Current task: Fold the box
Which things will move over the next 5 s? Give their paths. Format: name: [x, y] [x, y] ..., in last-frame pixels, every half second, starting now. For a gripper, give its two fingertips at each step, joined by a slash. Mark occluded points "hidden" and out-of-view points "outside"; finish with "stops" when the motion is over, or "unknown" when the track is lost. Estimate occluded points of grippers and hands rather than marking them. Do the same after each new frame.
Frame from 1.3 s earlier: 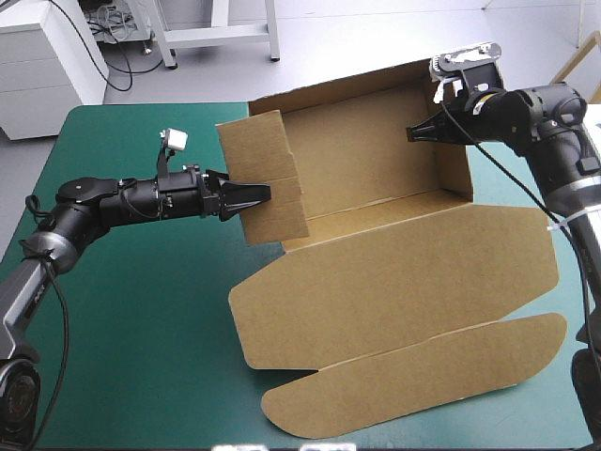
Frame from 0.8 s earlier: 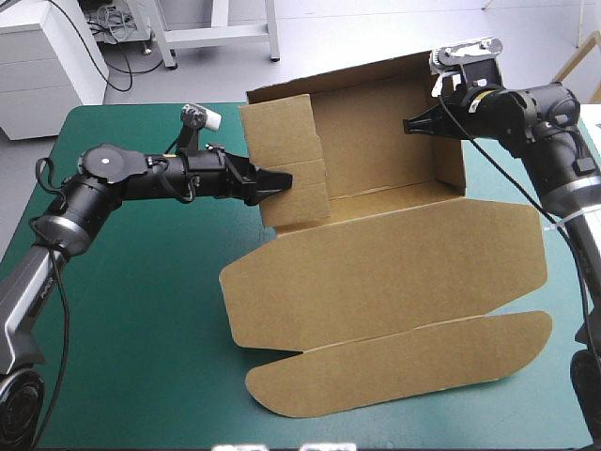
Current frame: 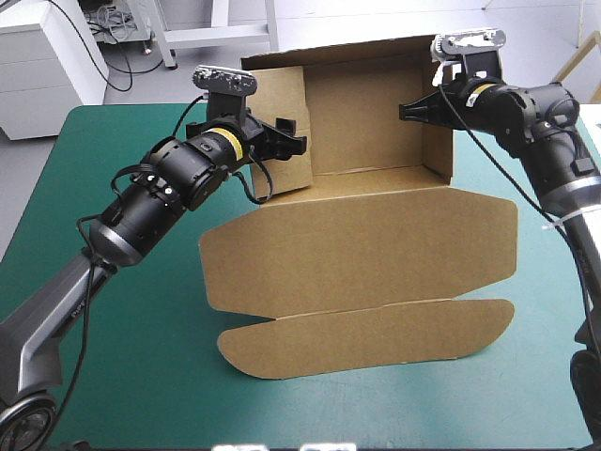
brown cardboard box: [357, 211] [359, 215] [352, 242] [345, 269] [338, 294] [335, 306] [332, 318] stops
left gripper: [293, 126]/[248, 122] [264, 126]/[253, 124] [260, 149]/[250, 148] [256, 174]/[247, 172] [253, 195]/[244, 193] [251, 209]/[242, 207] [249, 223]/[240, 220] [240, 220]/[219, 212] [221, 242]/[196, 232] [195, 279]/[171, 268] [170, 315]/[147, 305]
right gripper: [429, 107]/[438, 106] [433, 109]/[441, 108] [424, 133]/[433, 132] [415, 157]/[424, 156] [407, 180]/[415, 179] [398, 194]/[407, 193] [389, 209]/[398, 207] [372, 206]/[404, 198] [366, 208]/[407, 198] [366, 212]/[407, 203] [367, 217]/[407, 208]

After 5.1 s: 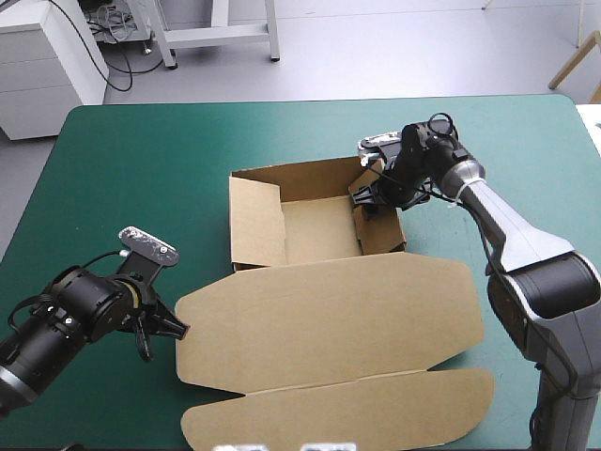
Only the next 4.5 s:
brown cardboard box: [332, 318] [354, 322] [381, 279] [444, 268] [503, 259] [506, 266] stops
left gripper: [164, 323]/[142, 313] [162, 323]/[140, 313] [162, 323]/[140, 313] [162, 323]/[140, 313] [162, 323]/[140, 313] [163, 322]/[141, 312] [165, 319]/[142, 309] [173, 305]/[149, 295] [155, 334]/[126, 325] [137, 363]/[105, 354]
right gripper: [367, 218]/[407, 209] [382, 211]/[390, 207] [424, 168]/[433, 166] [512, 175]/[519, 174] [594, 181]/[599, 183] [570, 184]/[599, 190] [590, 176]/[599, 182] [544, 160]/[577, 158] [510, 229]/[549, 223] [488, 293]/[528, 284]

